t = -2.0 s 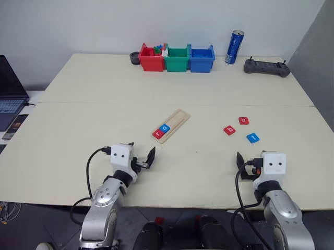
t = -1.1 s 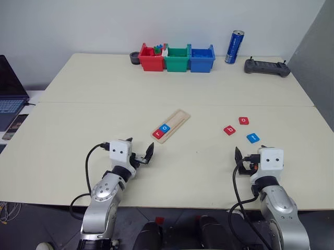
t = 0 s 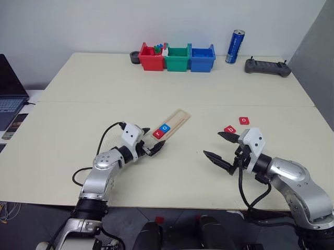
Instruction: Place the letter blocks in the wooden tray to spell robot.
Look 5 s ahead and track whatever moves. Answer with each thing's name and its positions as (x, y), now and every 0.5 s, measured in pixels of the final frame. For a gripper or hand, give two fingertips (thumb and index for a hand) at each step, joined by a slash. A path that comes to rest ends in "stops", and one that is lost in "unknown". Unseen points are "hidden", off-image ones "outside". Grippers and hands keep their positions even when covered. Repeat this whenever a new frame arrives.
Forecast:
wooden tray: (171, 126) (171, 126) (172, 126) (174, 125) (173, 125) (172, 126) (172, 126) (172, 126) (177, 130) (191, 141) (206, 151)
red letter r block: (158, 134) (158, 134) (159, 134) (161, 134) (159, 132) (159, 132) (158, 133) (158, 133) (163, 136) (173, 144) (186, 152)
blue letter o block: (164, 128) (164, 128) (166, 128) (167, 128) (166, 127) (165, 127) (165, 128) (165, 128) (170, 132) (183, 141) (197, 150)
left gripper: (150, 128)/(166, 140) (153, 130)/(169, 141) (155, 126)/(170, 138) (160, 124)/(173, 135) (161, 125)/(172, 134) (159, 124)/(172, 135) (159, 124)/(172, 136) (158, 124)/(171, 136) (164, 128)/(174, 140) (177, 136)/(185, 151) (192, 144)/(197, 161)
right gripper: (203, 151)/(218, 133) (200, 146)/(216, 130) (199, 147)/(214, 130) (199, 147)/(214, 130) (200, 147)/(214, 130) (200, 147)/(215, 129) (201, 145)/(216, 128) (201, 143)/(216, 127) (205, 145)/(219, 128) (214, 152)/(226, 133) (220, 156)/(230, 135)

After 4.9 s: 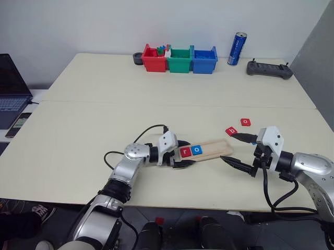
wooden tray: (205, 151) (211, 152) (217, 154) stops
red letter r block: (185, 152) (191, 153) (197, 153) stops
blue letter o block: (196, 150) (202, 152) (208, 153) stops
left gripper: (190, 144)/(196, 161) (197, 145)/(201, 162) (203, 145)/(206, 164) (201, 146)/(204, 165) (191, 145)/(195, 166) (181, 145)/(185, 166) (176, 144)/(182, 166) (178, 148)/(186, 170) (181, 148)/(191, 171) stops
right gripper: (220, 156)/(230, 135) (219, 156)/(230, 135) (219, 155)/(231, 134) (219, 156)/(231, 135) (220, 158)/(232, 138) (221, 160)/(233, 141) (223, 160)/(236, 144) (225, 158)/(241, 143) (227, 151)/(245, 138) (226, 141)/(243, 130) (224, 135)/(240, 126)

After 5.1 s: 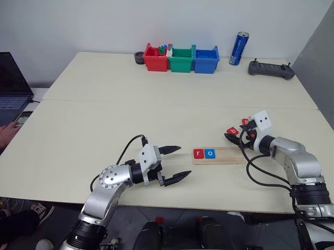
red letter b block: (232, 132) (232, 132) (233, 132) (235, 133) (248, 137) (263, 149) (264, 155) (265, 160) (266, 163) (266, 162) (260, 159)
right gripper: (224, 134)/(240, 126) (222, 136)/(237, 127) (223, 136)/(237, 129) (229, 135)/(239, 130) (243, 139)/(253, 135) (257, 150)/(268, 145) (255, 147)/(270, 140) (252, 143)/(271, 135) (252, 156)/(263, 138) (265, 173)/(264, 150) (258, 169)/(257, 149)
human hand: (17, 122)/(20, 127) (22, 121)/(20, 127) (22, 122)/(21, 127) (20, 122)/(22, 126) (20, 123)/(22, 126) (20, 122)/(23, 124) (22, 119)/(25, 121) (24, 117)/(28, 118) (25, 115)/(30, 116) (23, 116)/(28, 117) (23, 116)/(28, 117)

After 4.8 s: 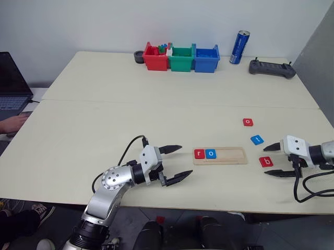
red letter b block: (266, 162) (251, 156) (236, 149) (228, 150) (223, 151) (223, 152) (222, 153) stops
right gripper: (264, 172)/(263, 150) (249, 164)/(248, 147) (234, 156)/(234, 144) (226, 156)/(226, 145) (221, 157)/(221, 146) (222, 159)/(221, 146) (224, 161)/(223, 141) (236, 147)/(236, 139) (252, 144)/(261, 134) (249, 126)/(265, 120) (241, 119)/(257, 115)

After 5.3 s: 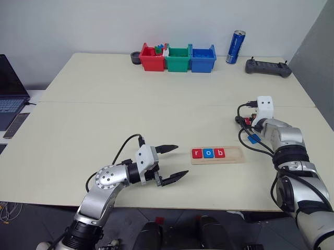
red letter o block: (245, 121) (246, 121) (256, 133) (268, 151) (266, 156) (266, 156) (265, 156) (266, 156) (246, 147) (234, 149) (232, 149)
right gripper: (235, 118)/(252, 115) (240, 120)/(252, 118) (250, 133)/(262, 131) (262, 151)/(274, 149) (258, 152)/(273, 146) (259, 155)/(270, 138) (264, 169)/(263, 148) (262, 163)/(261, 149) (244, 154)/(243, 142) (233, 155)/(231, 144) (230, 155)/(229, 144)

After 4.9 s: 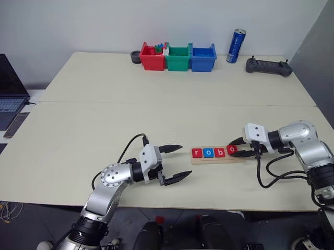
red letter o block: (232, 149) (232, 149) (231, 150) (230, 152) (230, 152) (229, 152) (226, 152) stops
right gripper: (230, 155)/(229, 144) (230, 155)/(229, 144) (229, 156)/(228, 145) (235, 155)/(233, 134) (237, 149)/(237, 147) (234, 151)/(234, 150) (231, 152)/(231, 150) (241, 142)/(242, 136) (247, 135)/(260, 125) (247, 138)/(262, 132) (248, 140)/(259, 135)

